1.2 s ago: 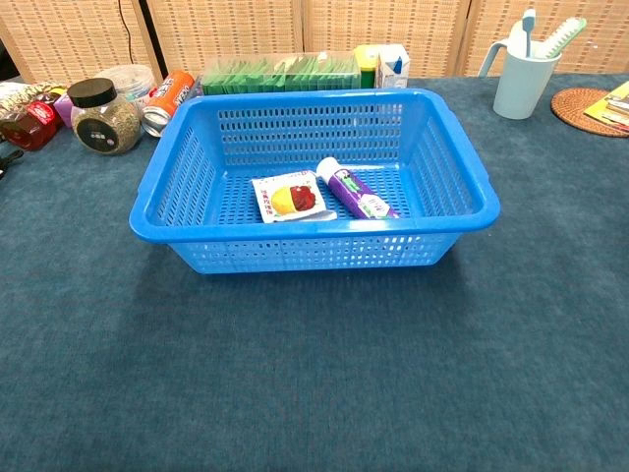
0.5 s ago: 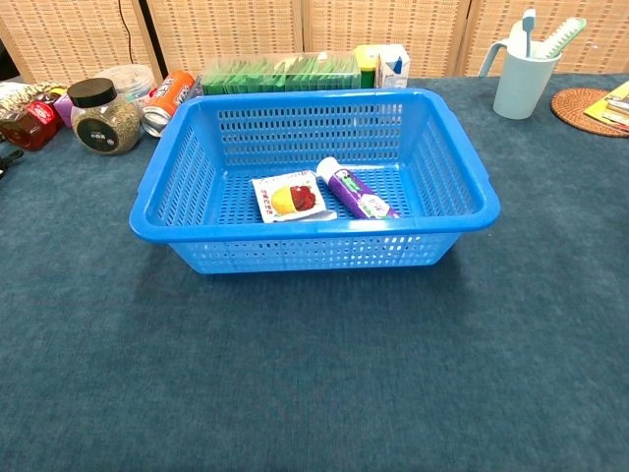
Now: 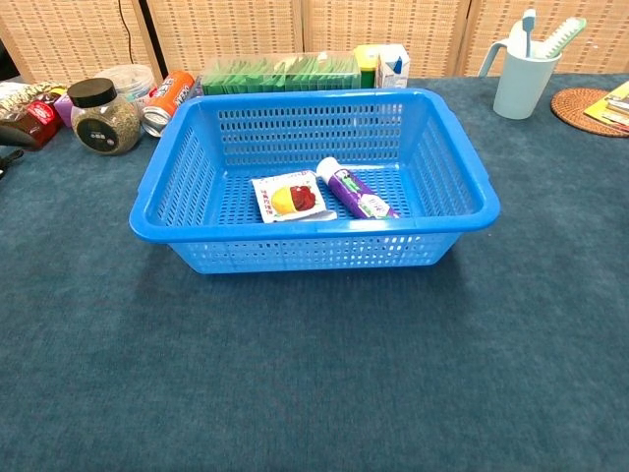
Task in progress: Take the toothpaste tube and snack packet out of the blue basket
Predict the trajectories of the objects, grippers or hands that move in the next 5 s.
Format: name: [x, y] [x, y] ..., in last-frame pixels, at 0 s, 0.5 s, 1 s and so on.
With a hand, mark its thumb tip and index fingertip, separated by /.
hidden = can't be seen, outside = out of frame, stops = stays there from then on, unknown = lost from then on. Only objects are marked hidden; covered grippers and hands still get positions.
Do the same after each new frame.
purple toothpaste tube: [360, 197] [360, 197] [360, 197] [360, 197] [360, 197] [360, 197] [353, 206] [338, 149] [320, 76] [148, 66] [94, 151]
white snack packet: [291, 200] [291, 200] [291, 200] [291, 200] [291, 200] [291, 200] [270, 210] [265, 212] stops
five-fingered robot hand: [35, 145]/[69, 0] [208, 162]/[275, 48] [265, 180]/[339, 87] [309, 199]/[385, 124] [330, 216]/[406, 152] [331, 223]/[406, 168] [327, 219]/[371, 193] [313, 161]/[346, 138] [297, 89]/[324, 62] [139, 81]/[152, 51] [92, 138]/[117, 92]

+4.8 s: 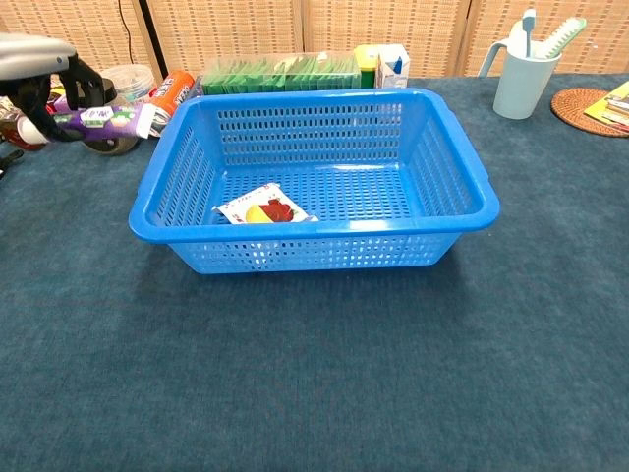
purple toothpaste tube: [87, 123] [103, 194] stops
white snack packet: [265, 212] [265, 212] [265, 212] [265, 212] [265, 212] [265, 212] [265, 212] [261, 211] [264, 173] [232, 80] [51, 70]
five-fingered robot hand: [83, 136]/[96, 107] [106, 141]/[147, 69] [190, 138]/[273, 41] [257, 201]/[348, 124] [247, 221]/[336, 155] [249, 226]/[342, 172] [250, 229]/[341, 181] [258, 218]/[300, 187] [263, 169]/[284, 144] [219, 69]/[239, 36] [27, 54]/[38, 23]

